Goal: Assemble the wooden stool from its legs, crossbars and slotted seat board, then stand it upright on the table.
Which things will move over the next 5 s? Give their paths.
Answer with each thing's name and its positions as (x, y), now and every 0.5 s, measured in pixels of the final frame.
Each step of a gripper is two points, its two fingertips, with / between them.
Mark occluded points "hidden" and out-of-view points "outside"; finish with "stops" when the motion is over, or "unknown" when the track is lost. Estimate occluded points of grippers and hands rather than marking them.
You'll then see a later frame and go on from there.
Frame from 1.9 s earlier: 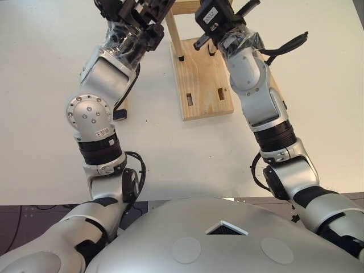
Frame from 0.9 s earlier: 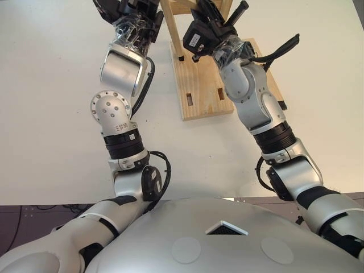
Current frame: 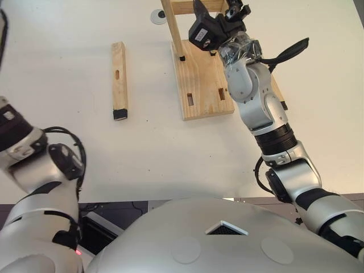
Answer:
wooden leg with black taped end: (119, 81) (119, 81) (119, 81) (119, 81) (117, 82) (117, 81) (118, 81) (116, 80) (118, 81) (108, 21) (193, 3)
short wooden crossbar: hidden (94, 48) (97, 55) (98, 58) (101, 62) (104, 59) (105, 60) (100, 59) (100, 61) hidden hidden
left gripper: outside (69, 26)/(81, 23) (73, 34)/(85, 30) (76, 39)/(88, 36) (85, 45)/(95, 43) (93, 46)/(104, 45) (101, 75)/(116, 75) (106, 88)/(123, 91) (107, 93)/(123, 97) (96, 19)/(117, 20) (182, 0)/(206, 15)
right gripper: (195, 0)/(226, 0) (206, 4)/(233, 0) (205, 6)/(231, 0) (206, 9)/(230, 0) (205, 13)/(228, 0) (205, 16)/(227, 0) (206, 18)/(227, 0) (207, 18)/(229, 0) (209, 17)/(231, 0) (206, 3)/(214, 0) outside

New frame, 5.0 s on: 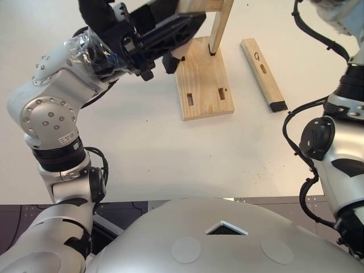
slotted wooden seat board with two attached legs: (201, 77) (201, 77) (201, 77) (201, 77) (201, 77) (201, 77) (201, 77) (201, 77) (201, 77) (196, 77) (191, 77)
wooden leg with black taped end: (193, 3) (204, 11) (223, 29) (227, 32) (236, 30) (240, 37) (245, 44) (239, 41) (239, 41) (235, 44) (232, 47)
short wooden crossbar: hidden hidden (162, 12) (164, 18) hidden hidden (210, 35) (203, 35) (203, 35) (199, 39) (195, 44)
left gripper: (182, 0)/(206, 15) (189, 17)/(210, 39) (197, 53)/(213, 75) (199, 54)/(213, 78) (199, 44)/(210, 71) (197, 69)/(207, 90) (196, 93)/(204, 109) (197, 91)/(200, 113) (191, 104)/(192, 123) (185, 104)/(186, 122) (178, 103)/(179, 122)
right gripper: outside outside outside outside outside outside (266, 0)/(267, 0) (259, 0)/(260, 0) (259, 0)/(260, 0) (255, 0)/(253, 6) (252, 0)/(246, 11)

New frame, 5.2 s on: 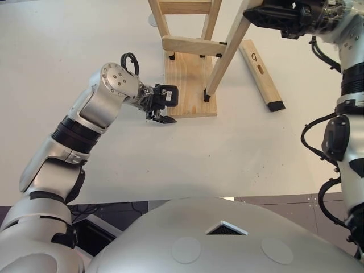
slotted wooden seat board with two attached legs: (189, 77) (191, 78) (192, 79) (196, 78) (191, 90) stops
wooden leg with black taped end: (230, 48) (236, 55) (241, 61) (241, 55) (245, 69) stops
short wooden crossbar: (194, 46) (196, 59) (198, 72) (200, 71) (199, 90) stops
wooden leg marked 9: (263, 75) (263, 75) (263, 75) (263, 75) (263, 75) (263, 75) (266, 73) (275, 48) hidden hidden hidden
left gripper: (176, 103)/(177, 121) (179, 105)/(180, 122) (181, 106)/(183, 123) (187, 105)/(189, 122) (185, 119)/(188, 139) (166, 118)/(170, 137) (145, 85)/(156, 106) (141, 13)/(160, 39) outside outside outside
right gripper: (250, 0)/(243, 14) (255, 11)/(246, 36) (259, 23)/(249, 59) (257, 17)/(246, 53) (258, 73)/(261, 89) (273, 63)/(260, 77) (281, 73)/(265, 82) (286, 66)/(270, 67) outside outside outside

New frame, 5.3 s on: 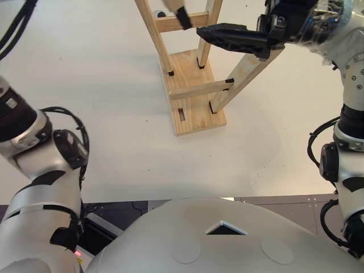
slotted wooden seat board with two attached legs: (192, 91) (192, 91) (192, 91) (193, 91) (197, 91) (207, 91) (207, 91) (209, 88) (208, 85) (207, 69) (205, 54)
wooden leg with black taped end: (246, 69) (247, 71) (247, 71) (249, 70) (257, 69) (269, 72) (270, 72) (268, 71) (266, 68) (256, 51) (246, 34)
short wooden crossbar: (201, 90) (201, 90) (201, 90) (202, 90) (210, 90) (224, 92) (224, 90) (222, 87) (222, 82) (220, 62) (217, 42)
wooden leg marked 9: (172, 1) (121, 45) (115, 58) (132, 80) (142, 89) (161, 89) (168, 82) (176, 79) (181, 76) (183, 59) (186, 42)
left gripper: outside (94, 3)/(106, 5) (105, 23)/(107, 33) (115, 52)/(122, 62) (133, 67)/(141, 82) (159, 72)/(164, 93) (170, 65)/(175, 86) (180, 62)/(186, 85) (186, 60)/(192, 84) (185, 42)/(195, 62) (184, 23)/(198, 40)
right gripper: (219, 26)/(196, 31) outside outside outside (227, 0)/(220, 0) (236, 0)/(229, 0) (238, 0)/(231, 0) (236, 0)/(229, 0) (233, 0)/(226, 0) (230, 0)/(223, 0) (228, 0)/(220, 0)

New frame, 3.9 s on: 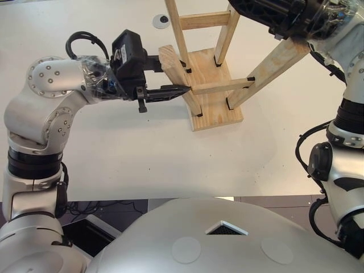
slotted wooden seat board with two attached legs: (209, 88) (207, 73) (205, 57) (199, 46) (182, 51) (183, 51) (183, 51) (182, 52) (177, 91) (181, 91) (180, 90)
wooden leg with black taped end: (268, 72) (258, 55) (248, 38) (237, 23) (224, 22) (225, 22) (225, 22) (222, 24) (222, 35) (218, 31) (222, 31)
short wooden crossbar: (222, 86) (220, 66) (218, 46) (213, 30) (203, 30) (204, 31) (204, 31) (201, 32) (217, 60) (218, 57) (220, 52)
wooden leg marked 9: (180, 80) (183, 63) (185, 46) (184, 33) (173, 37) (173, 37) (173, 37) (170, 38) (213, 89) (223, 83) (226, 79)
left gripper: (186, 64)/(191, 88) (185, 45)/(194, 66) (184, 26)/(197, 44) (181, 15)/(197, 31) (166, 35)/(181, 55) (148, 56)/(162, 77) (134, 50)/(155, 65) (88, 23)/(116, 34) (93, 49)/(109, 71) (136, 84)/(147, 104) (138, 90)/(148, 108)
right gripper: (233, 0)/(227, 0) (231, 0)/(224, 0) (228, 0)/(220, 0) (226, 0)/(218, 0) outside outside outside (227, 0)/(221, 0) (223, 10)/(219, 19) (208, 5)/(202, 21) outside

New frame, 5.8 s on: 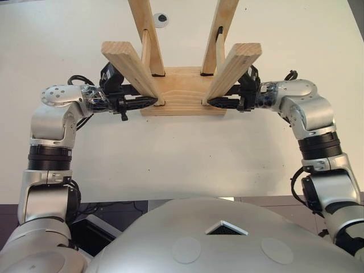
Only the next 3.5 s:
slotted wooden seat board with two attached legs: (183, 91) (186, 93) (189, 95) (190, 95) (190, 94) (193, 92) (201, 69) (199, 3)
wooden leg with black taped end: (221, 30) (226, 39) (232, 49) (234, 51) (234, 51) (236, 51) (239, 49) (226, 51)
wooden leg marked 9: (232, 73) (237, 57) (242, 40) (243, 37) (244, 37) (245, 33) (249, 14) hidden
left gripper: (149, 89)/(158, 100) (146, 72)/(153, 78) (143, 56)/(148, 55) (144, 61)/(151, 65) (147, 71)/(156, 83) (149, 80)/(158, 96) (147, 82)/(154, 93) outside
right gripper: (218, 91)/(207, 102) (225, 85)/(217, 89) (233, 79)/(227, 77) (234, 84)/(227, 87) (233, 92)/(224, 104) (236, 98)/(226, 114) (251, 82)/(240, 86) (253, 26)/(248, 5)

